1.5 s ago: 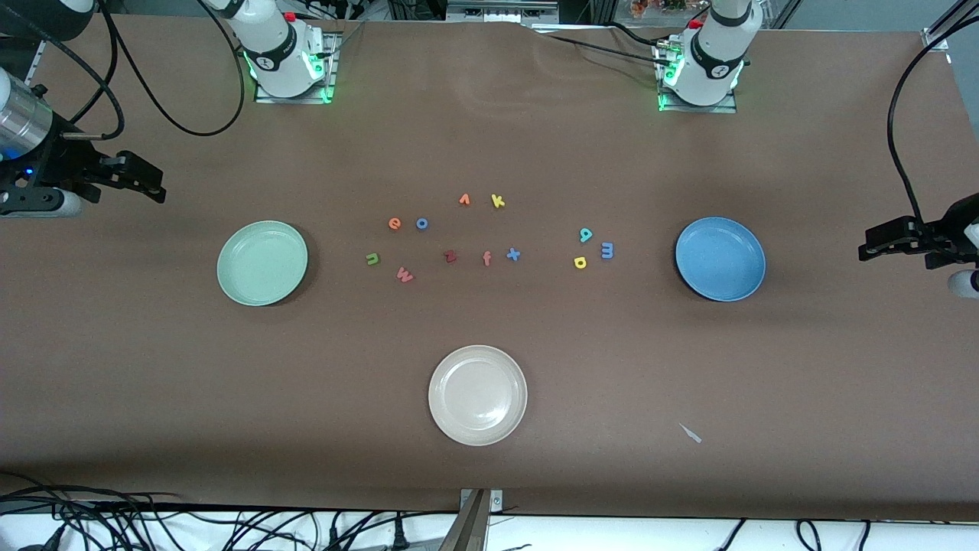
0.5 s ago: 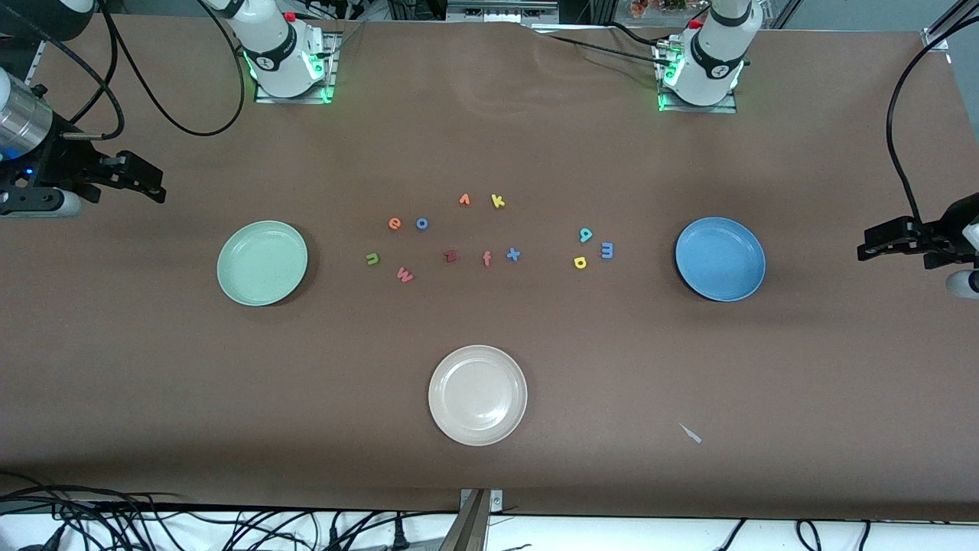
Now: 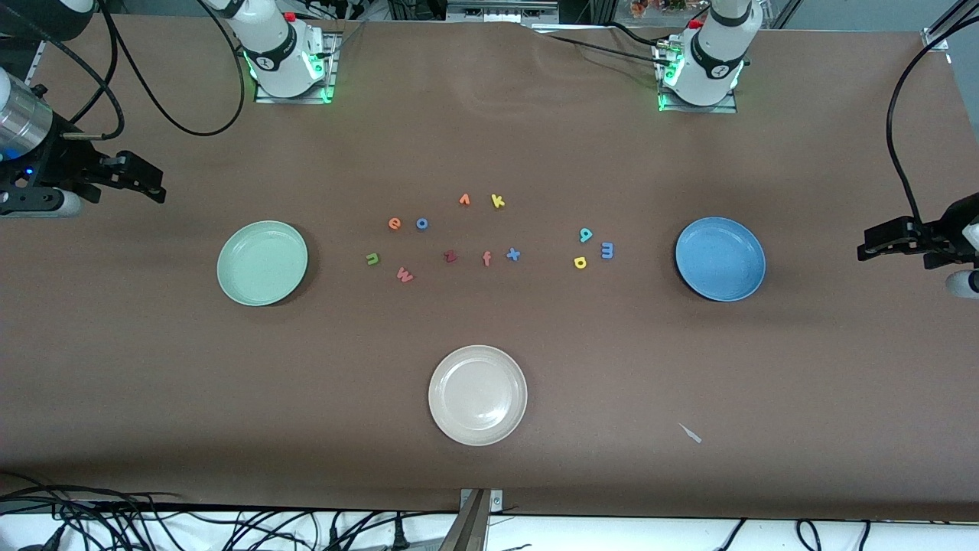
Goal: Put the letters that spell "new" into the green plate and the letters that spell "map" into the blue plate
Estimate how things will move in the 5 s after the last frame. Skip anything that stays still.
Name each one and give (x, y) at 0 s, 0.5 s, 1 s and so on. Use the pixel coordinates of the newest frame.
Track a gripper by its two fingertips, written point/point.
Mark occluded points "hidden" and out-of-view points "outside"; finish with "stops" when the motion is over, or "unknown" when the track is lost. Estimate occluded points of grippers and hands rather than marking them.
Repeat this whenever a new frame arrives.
robot's left gripper: (861, 254)/(922, 262) (860, 254)/(922, 261) (859, 254)/(921, 262) (859, 254)/(921, 262) (853, 252)/(915, 262) (847, 243)/(908, 256) stops

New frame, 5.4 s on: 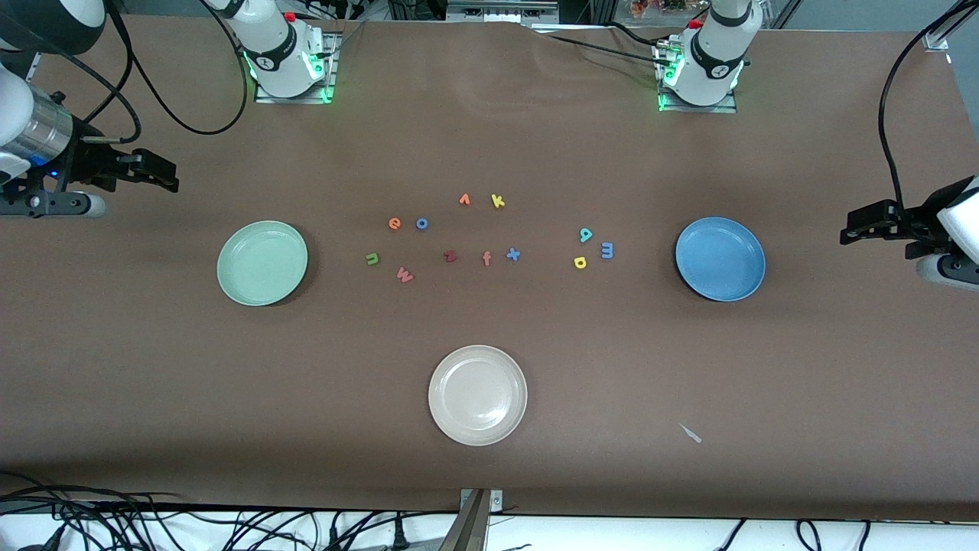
robot's left gripper: (843, 238)/(904, 251) (792, 238)/(842, 250) (689, 248)/(737, 254) (630, 252)/(673, 254) (610, 246)/(650, 247) (607, 245)/(644, 245) (596, 246)/(629, 245) (594, 249)/(625, 248) (594, 250)/(622, 249) (589, 247)/(616, 246) (586, 245)/(610, 244)
robot's right gripper: (116, 187)/(173, 187) (163, 204)/(216, 206) (250, 222)/(295, 236) (322, 232)/(365, 243) (339, 252)/(381, 239) (365, 272)/(399, 254) (386, 277)/(411, 263) (392, 282)/(415, 268) (402, 278)/(411, 273) (376, 278)/(386, 272) (284, 272)/(295, 265)

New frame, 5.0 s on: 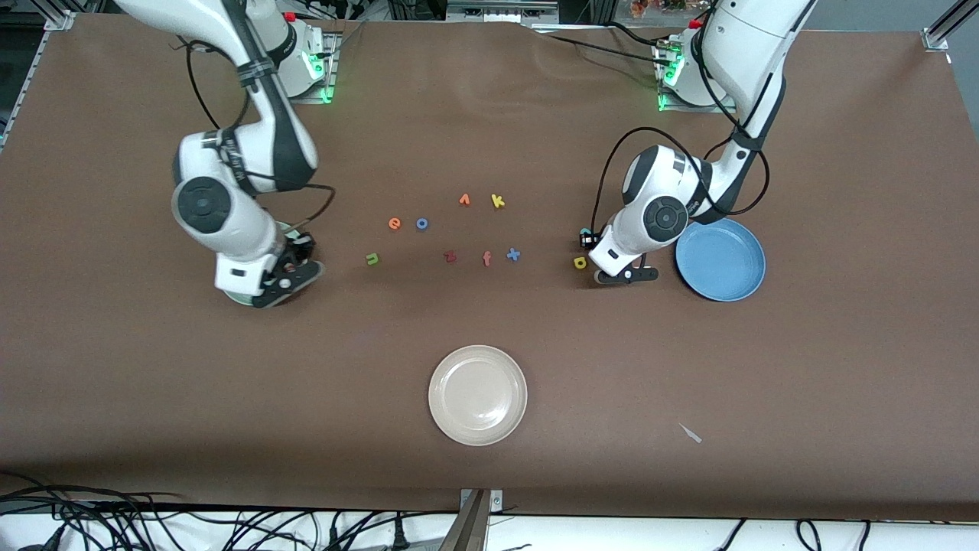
robot's left gripper: (586, 245)/(610, 244) (589, 245)/(608, 244) (594, 246)/(604, 245) (606, 250)/(617, 249) (690, 253)/(702, 253) (696, 253)/(712, 254) (654, 249)/(694, 251) (585, 238)/(623, 237) (571, 228)/(605, 227) (574, 234)/(607, 233) (576, 236)/(603, 234)
robot's right gripper: (288, 273)/(300, 266) (255, 254)/(265, 248) (252, 250)/(274, 237) (265, 258)/(302, 239) (317, 255)/(355, 239) (347, 266)/(374, 254) (355, 266)/(378, 256) (360, 264)/(377, 257) (361, 266)/(371, 262) (287, 259)/(299, 255) (276, 255)/(289, 249)

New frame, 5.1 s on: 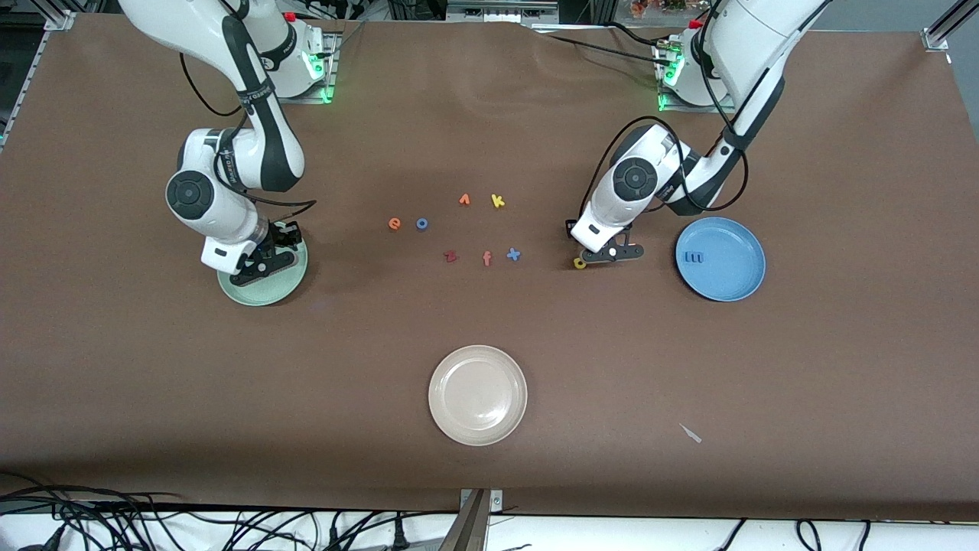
orange letter e: (395, 223) (395, 223) (395, 223) hidden hidden hidden hidden hidden hidden hidden (251, 271)
robot's left gripper: (577, 236)/(601, 234) (576, 236)/(597, 234) (572, 233)/(591, 230) (576, 233)/(588, 231) (590, 238)/(602, 236) (676, 248)/(689, 248) (735, 245)/(748, 247) (721, 242)/(738, 244) (685, 249)/(727, 250) (597, 262)/(636, 256) (570, 267)/(602, 259)
robot's right gripper: (272, 256)/(292, 248) (283, 246)/(322, 235) (343, 225)/(382, 225) (378, 222)/(410, 223) (390, 227)/(402, 228) (389, 229)/(401, 229) (348, 240)/(360, 239) (258, 263)/(271, 260) (245, 270)/(258, 267) (234, 271)/(257, 266) (221, 271)/(264, 261)

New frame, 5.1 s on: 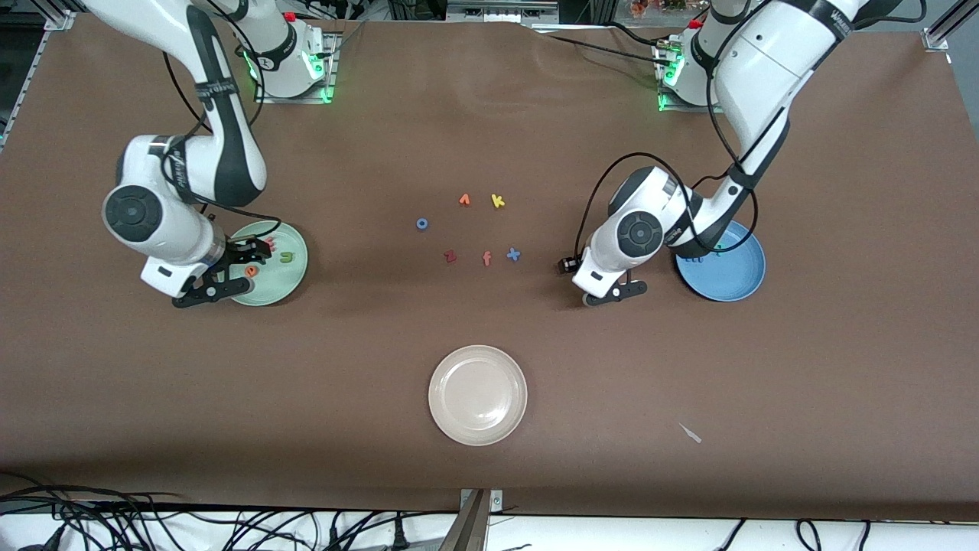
robot's left gripper: (568, 267)/(599, 260) (570, 267)/(593, 261) (572, 265)/(587, 261) (576, 265)/(587, 262) (654, 257)/(667, 255) (729, 253)/(741, 253) (722, 258)/(737, 259) (737, 266)/(780, 268) (793, 262)/(849, 263) (818, 251)/(879, 253) (815, 254)/(879, 257)
robot's right gripper: (215, 271)/(260, 260) (180, 262)/(233, 254) (102, 231)/(160, 228) (101, 227)/(155, 223) (96, 203)/(153, 206) (90, 180)/(146, 186) stops

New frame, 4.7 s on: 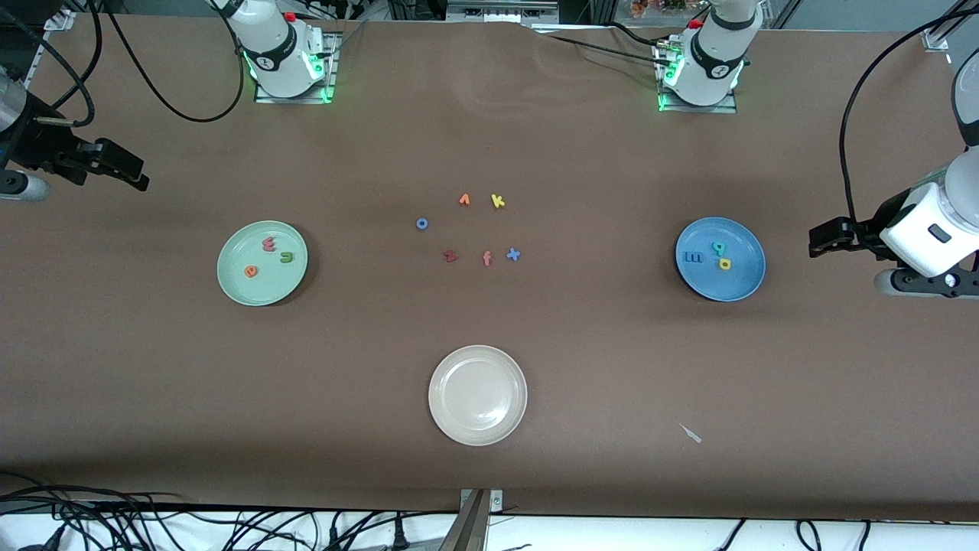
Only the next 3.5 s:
robot's left gripper: (813, 250)/(874, 253) (811, 255)/(874, 258) (795, 254)/(855, 259) (813, 252)/(873, 257) (810, 251)/(869, 257) stops

